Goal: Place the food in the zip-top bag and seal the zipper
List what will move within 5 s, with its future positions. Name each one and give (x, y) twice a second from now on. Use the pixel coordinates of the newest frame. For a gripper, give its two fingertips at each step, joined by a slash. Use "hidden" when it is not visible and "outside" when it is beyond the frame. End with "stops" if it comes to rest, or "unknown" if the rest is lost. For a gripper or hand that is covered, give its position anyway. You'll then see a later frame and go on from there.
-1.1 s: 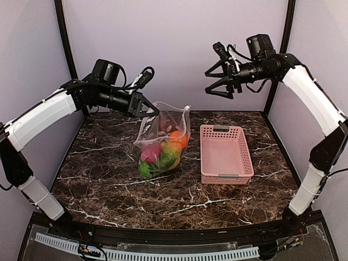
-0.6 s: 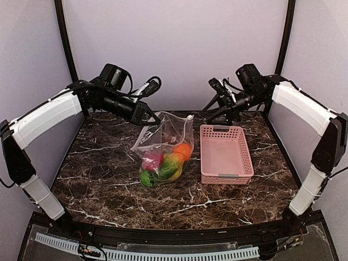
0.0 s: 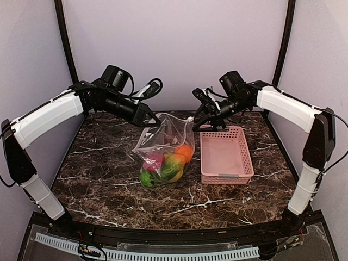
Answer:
clear zip-top bag of toy food: (165, 149) (164, 149) (163, 143) (165, 141) (165, 141) (167, 141) (169, 136) (169, 132) (167, 135) stops
robot's left gripper: (159, 124)/(159, 124) (159, 124)/(159, 124) (127, 110)/(136, 117) (121, 142)/(130, 148) (127, 137)/(132, 137) (137, 135)/(139, 136) (133, 119)/(133, 119) (132, 124)/(133, 125) (134, 81)/(141, 87) (179, 99)/(184, 107) (186, 99)/(189, 104)
robot's right gripper: (193, 130)/(190, 122) (189, 123)/(189, 122) (189, 113)/(189, 113) (189, 111)/(189, 111) (190, 111)/(190, 111) (190, 111)/(190, 111) (196, 103)/(196, 103) (196, 105)/(196, 105) (190, 109)/(190, 109) stops

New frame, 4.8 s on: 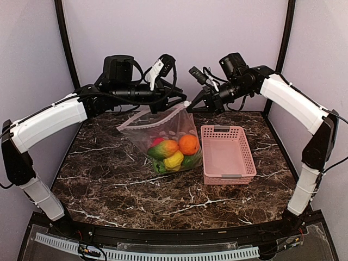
clear zip-top bag of toy food: (166, 136) (166, 138) (167, 139) (167, 139) (170, 138) (173, 138) (174, 138) (175, 138) (175, 137) (173, 135) (164, 118)
robot's left gripper: (182, 93)/(186, 98) (188, 104)/(190, 106) (188, 105)/(189, 106) (182, 104)/(183, 106) (168, 107)/(169, 109) (154, 119)/(155, 120) (142, 124)/(142, 125) (137, 127)/(138, 128) (135, 128)/(136, 129) (136, 129)/(137, 130) (136, 100)/(137, 101)
robot's right gripper: (187, 111)/(187, 111) (188, 111)/(188, 111) (188, 111)/(188, 111) (191, 109)/(191, 109) (198, 104)/(198, 104) (201, 106)/(201, 106) (202, 106)/(202, 106) (202, 106)/(202, 106) (201, 106)/(201, 106) (196, 104)/(196, 104) (184, 89)/(184, 89)

